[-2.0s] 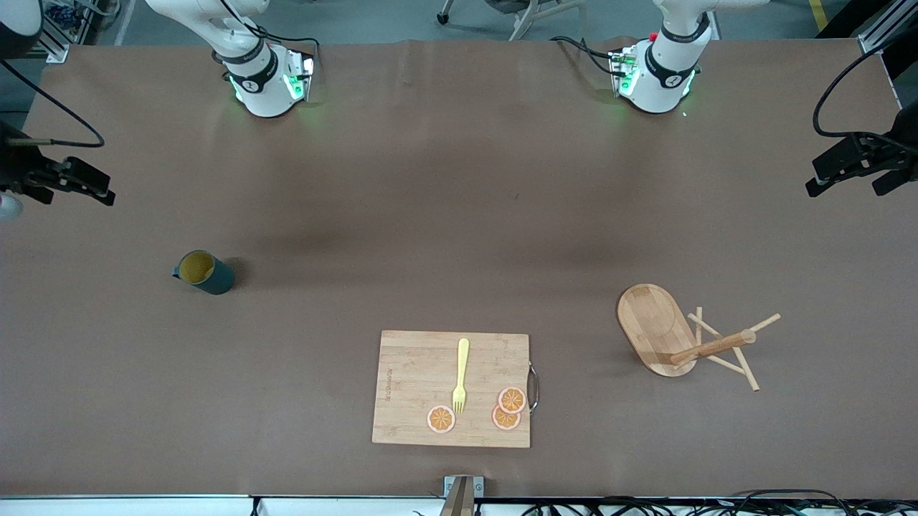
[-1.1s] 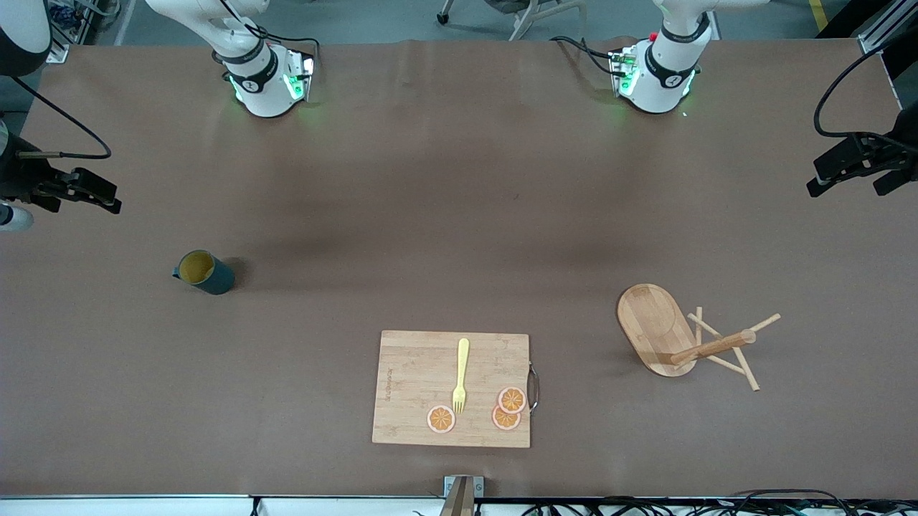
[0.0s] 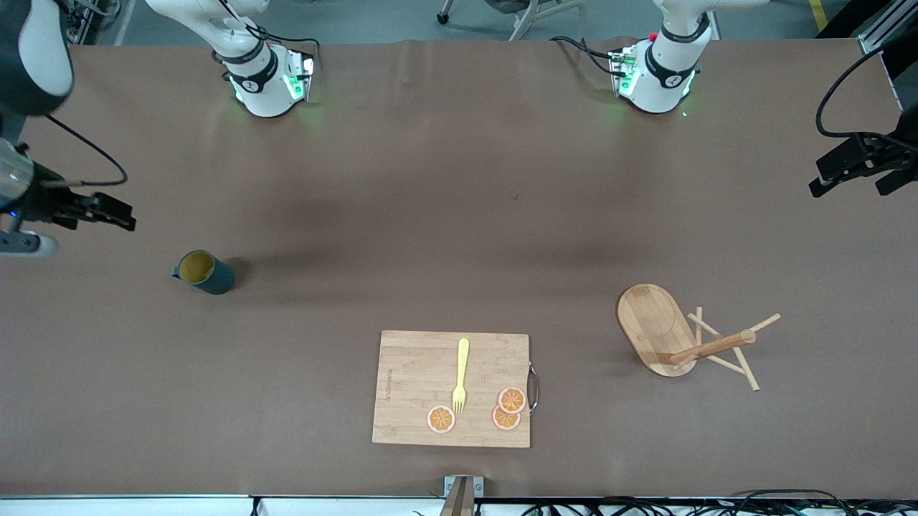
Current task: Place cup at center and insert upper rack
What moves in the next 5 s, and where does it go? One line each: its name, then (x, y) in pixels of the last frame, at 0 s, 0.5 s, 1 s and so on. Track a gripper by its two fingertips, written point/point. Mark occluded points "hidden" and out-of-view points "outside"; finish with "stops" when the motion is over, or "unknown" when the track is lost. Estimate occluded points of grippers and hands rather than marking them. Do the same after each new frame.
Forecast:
dark teal cup: (205, 272) (205, 272) (205, 272) (208, 272) (213, 273) (224, 275) (302, 280) (401, 255) (450, 236) (472, 229) (488, 232)
robot's right gripper: (77, 223)/(130, 224) (130, 264)/(176, 265) (177, 276)/(218, 276) (191, 264)/(229, 264) (209, 262)/(219, 262) (225, 267)/(226, 267) (303, 269)/(305, 269) (414, 236)/(415, 236) (460, 222)/(461, 222) (486, 207)/(488, 207) (496, 216)/(498, 215)

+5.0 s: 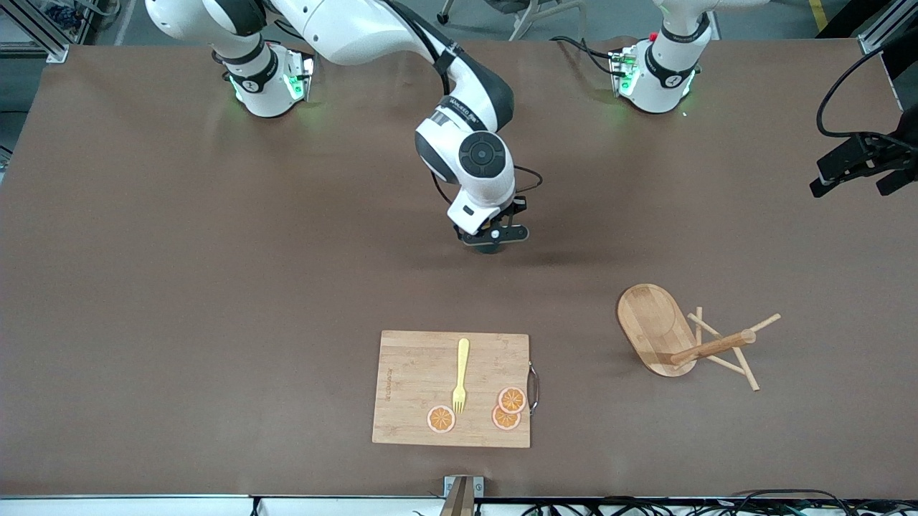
robot's left gripper: (815, 192)/(877, 190) (814, 192)/(876, 190) (814, 192)/(875, 190) (803, 192)/(865, 191) (654, 190)/(710, 181) (529, 188)/(578, 171) (456, 198)/(498, 178) (428, 200)/(463, 180) (428, 215)/(461, 200) (438, 230)/(470, 216) (439, 231)/(472, 218)
robot's right gripper: (496, 216)/(498, 215) (501, 214)/(502, 213) (493, 218)/(510, 215) (441, 222)/(487, 224) (245, 240)/(295, 253) (103, 247)/(159, 257) (23, 239)/(80, 250) (26, 226)/(83, 234) (40, 220)/(101, 226) (49, 215)/(110, 220) (48, 215)/(109, 220)

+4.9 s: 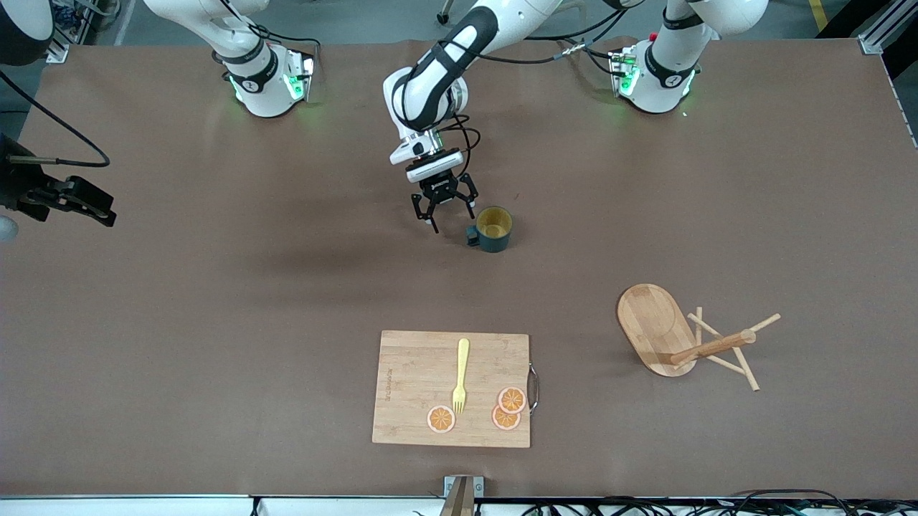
dark teal cup: (491, 229) (491, 229) (491, 229) (491, 229) (491, 230) (491, 232) (491, 233) (486, 235) (481, 237) (476, 236) (471, 233)
robot's left gripper: (439, 231)/(472, 218) (435, 232)/(469, 220) (435, 238)/(469, 227) (438, 243)/(472, 231) (441, 248)/(475, 236) (443, 251)/(474, 240) (448, 255)/(472, 247) (453, 255)/(468, 250) (459, 255)/(461, 254) (449, 254)/(451, 253) (438, 256)/(440, 254)
robot's right gripper: (48, 215)/(109, 220) (49, 215)/(111, 220) (51, 213)/(112, 218) (51, 213)/(112, 217) (48, 212)/(109, 217) (45, 212)/(107, 217) (40, 212)/(101, 218) (24, 211)/(81, 217) (33, 217)/(91, 218) stops

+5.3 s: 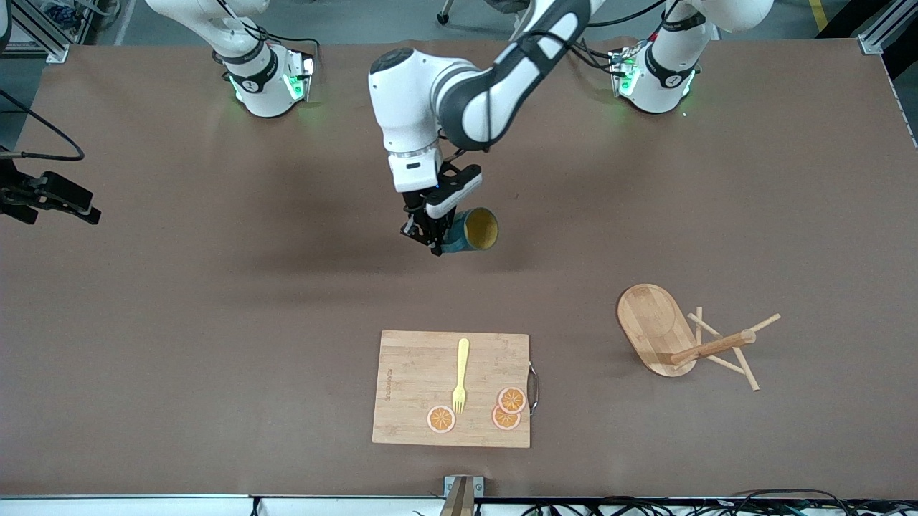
dark teal cup: (469, 231) (496, 244) (526, 255) (563, 258) (600, 250) (633, 242) (646, 256) (654, 278) (656, 295) (664, 298) (672, 304)
robot's left gripper: (437, 253)/(439, 251) (458, 265)/(460, 263) (498, 282)/(499, 279) (545, 297)/(545, 294) (591, 276)/(592, 273) (629, 274)/(629, 271) (640, 287)/(639, 284) (647, 309)/(647, 306) (648, 326)/(648, 323) (660, 330)/(659, 327) (666, 336)/(666, 333)
robot's right gripper: (37, 218)/(95, 218) (37, 217)/(95, 217) (38, 217)/(96, 217) (38, 217)/(96, 217) (34, 217)/(95, 217) (39, 213)/(101, 212) (43, 212)/(103, 212) (44, 212)/(104, 212) (47, 205)/(106, 204) stops

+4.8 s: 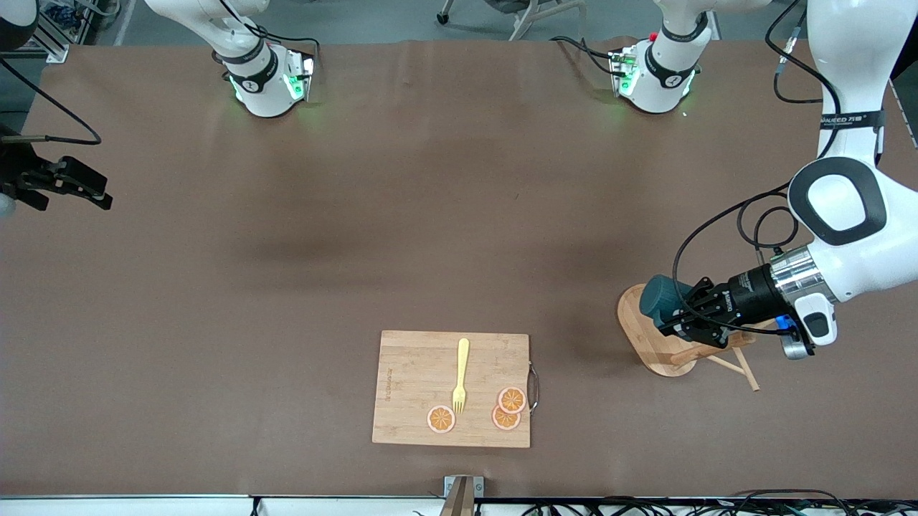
dark teal cup: (668, 301) (676, 308) (684, 313) (688, 319) stops
robot's left gripper: (662, 332)/(662, 329) (673, 341)/(673, 338) (682, 345)/(682, 342) (684, 346)/(684, 342) (699, 365)/(694, 335) (728, 372)/(727, 332) (747, 310)/(769, 278) (760, 226)/(807, 214) (789, 189)/(847, 187) (823, 185)/(888, 188) (816, 190)/(879, 193)

